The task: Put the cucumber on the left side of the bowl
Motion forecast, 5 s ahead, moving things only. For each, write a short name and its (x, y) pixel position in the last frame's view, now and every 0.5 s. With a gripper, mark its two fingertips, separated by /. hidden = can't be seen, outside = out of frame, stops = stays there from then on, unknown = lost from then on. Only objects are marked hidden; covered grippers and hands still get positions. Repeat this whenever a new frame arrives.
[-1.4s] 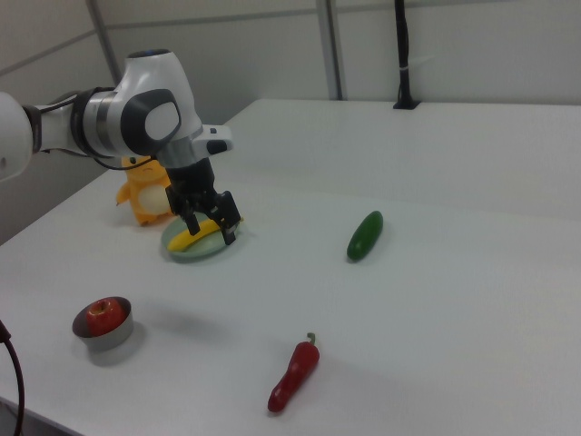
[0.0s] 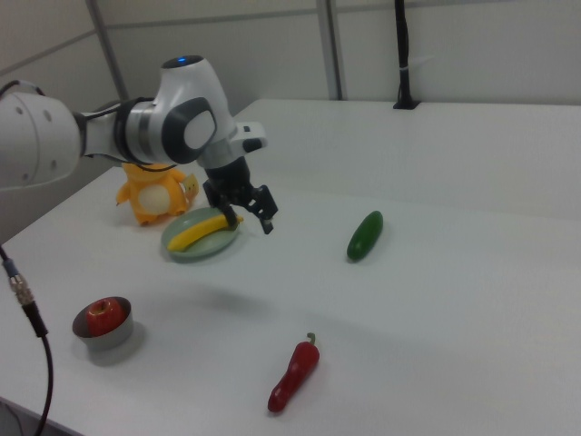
green cucumber: (365, 235) (365, 235) (365, 235) (365, 235) (367, 235) (366, 233) (328, 212) (287, 196) (213, 223) (162, 245) (112, 268)
gripper: (270, 231)/(237, 224) (327, 218)/(297, 211) (358, 219)/(329, 213) (377, 226)/(347, 221) (379, 238)/(350, 233) (372, 243)/(357, 240) (359, 227)/(345, 225) (289, 205)/(274, 201) (216, 229)/(202, 226) (145, 239)/(130, 237) (79, 264)/(65, 258)

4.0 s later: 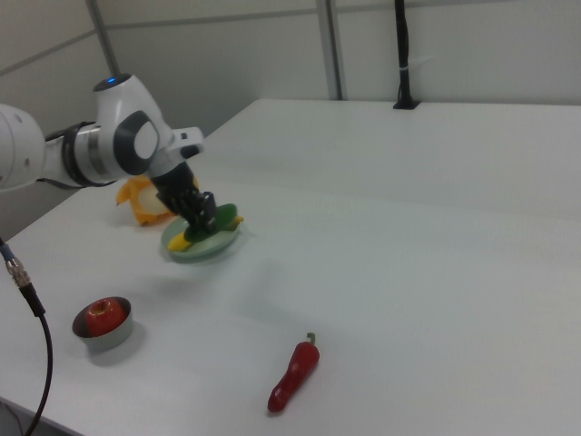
green cucumber: (211, 223) (160, 246) (110, 268) (70, 289) (68, 302) (65, 316) (66, 323) stops
gripper: (215, 230)/(200, 227) (143, 239)/(127, 238) (78, 265)/(65, 259) (71, 295)/(59, 288) (74, 302)/(60, 295) (80, 299)/(53, 288) (111, 264)/(83, 256) (191, 241)/(160, 236) (239, 228)/(211, 215) (243, 238)/(216, 224) (247, 237)/(214, 227)

